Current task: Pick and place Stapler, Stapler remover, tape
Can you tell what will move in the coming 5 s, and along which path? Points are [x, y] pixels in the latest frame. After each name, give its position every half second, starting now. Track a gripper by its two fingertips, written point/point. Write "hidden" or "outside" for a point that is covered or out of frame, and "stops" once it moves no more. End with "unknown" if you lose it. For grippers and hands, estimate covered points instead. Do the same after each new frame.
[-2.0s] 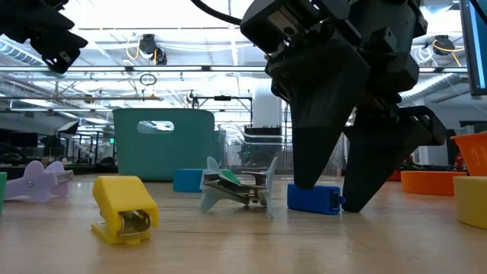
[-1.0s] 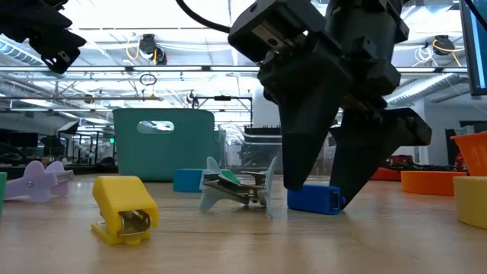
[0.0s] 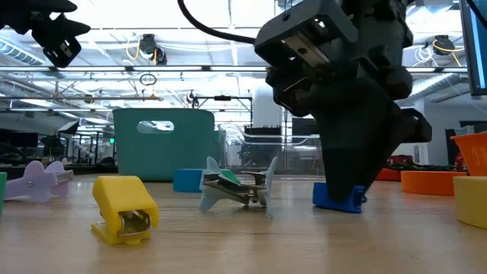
robot's left gripper: [88, 30]/[76, 11] [107, 21]/[98, 1] outside outside outside outside outside outside outside stops
robot's right gripper: [329, 190]/[336, 193] [237, 55]/[242, 62] [183, 6]/[186, 13] outside outside outside outside outside outside outside outside/[180, 1]

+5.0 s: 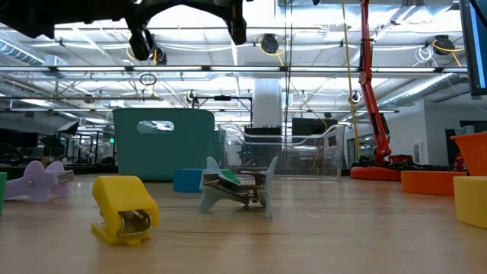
robot's left gripper: outside outside [180, 38]/[180, 31] [173, 79]/[176, 75] [181, 110]/[184, 108] [175, 136]/[177, 135] [176, 149]/[177, 148] [176, 158]/[178, 158] [174, 159]/[179, 156] [184, 109]/[190, 102] [165, 24]/[165, 6]
robot's right gripper: outside/[180, 1] outside/[189, 31] [211, 38]/[221, 68] [250, 82]/[261, 101] [260, 56]/[270, 71] [264, 51]/[273, 67] [263, 51]/[273, 66] [262, 50]/[272, 66] [262, 50]/[272, 66] [262, 50]/[272, 66] [239, 15]/[247, 39]

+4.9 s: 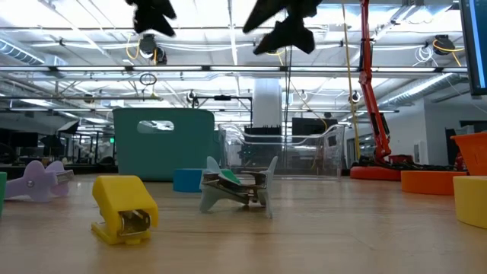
small green stapler: [228, 183] [228, 183] [228, 183] [228, 183] [228, 183] [228, 183] [228, 183] [227, 183] [218, 185] [207, 187] [208, 187]
robot's left gripper: [172, 35]/[173, 20] [135, 19]/outside [119, 24]/[110, 1] [114, 21]/outside [116, 23]/[103, 0] [114, 27]/[100, 5] stops
robot's right gripper: [245, 29]/[255, 50] [232, 13]/[241, 42] [209, 13]/[222, 48] [197, 21]/[211, 54] [201, 25]/[220, 57] [202, 109]/[228, 133] [217, 144]/[245, 160] [209, 149]/[238, 166] [193, 168]/[224, 185] [189, 166]/[220, 185] [188, 166]/[219, 184]

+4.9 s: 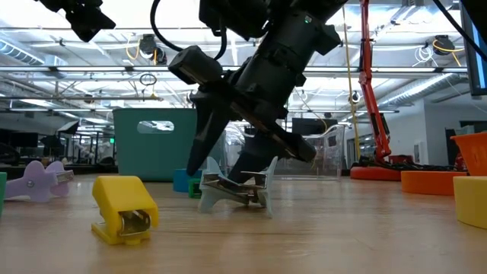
small green stapler: [207, 187] [210, 187] [216, 187] [236, 187] [245, 188] [248, 188] [257, 187] [259, 186] [255, 187] [255, 187] [261, 187]
robot's left gripper: [115, 28]/[102, 8] [115, 28]/[102, 8] [115, 28]/[103, 7] [115, 28]/[103, 7] [115, 28]/[103, 7] [115, 28]/[103, 7] [115, 28]/[102, 8] [118, 32]/[107, 13] [118, 31]/[108, 12] [120, 30]/[110, 11] [126, 43]/[118, 26]
robot's right gripper: [188, 166]/[219, 184] [192, 169]/[224, 186] [215, 181]/[236, 191] [259, 200]/[271, 202] [268, 202]/[275, 204] [264, 201]/[276, 204] [247, 161]/[273, 171] [245, 159]/[276, 172] [241, 182]/[275, 199] [258, 195]/[286, 208] [290, 209]/[307, 215]

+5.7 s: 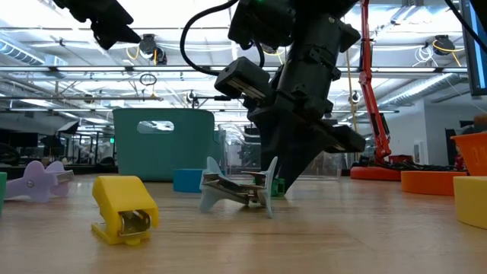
small green stapler: [270, 187] [275, 187] [280, 161] [221, 70] hidden hidden hidden hidden hidden hidden hidden
robot's left gripper: [140, 41]/[132, 24] [140, 41]/[132, 24] [141, 39]/[134, 20] [148, 17]/outside outside outside outside outside outside outside outside
robot's right gripper: [303, 213]/[312, 216] [298, 205]/[305, 207] [282, 160]/[289, 163] [218, 71]/[223, 77] outside outside outside outside outside outside outside

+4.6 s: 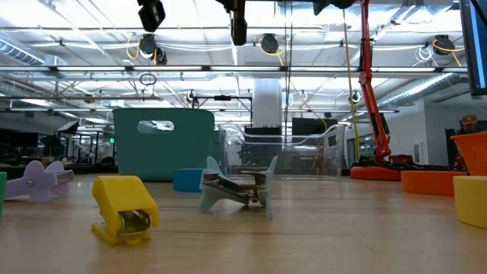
robot's left gripper: outside outside outside [188, 34]/[188, 28] [179, 101]/[182, 98] [176, 130]/[178, 129] [168, 154]/[169, 153] [168, 156]/[170, 155] [168, 158]/[171, 157] [166, 159]/[173, 156] [172, 127]/[182, 118]
robot's right gripper: outside outside outside outside/[195, 28] [239, 49]/[246, 77] [284, 40]/[285, 64] [288, 38]/[289, 62] stops

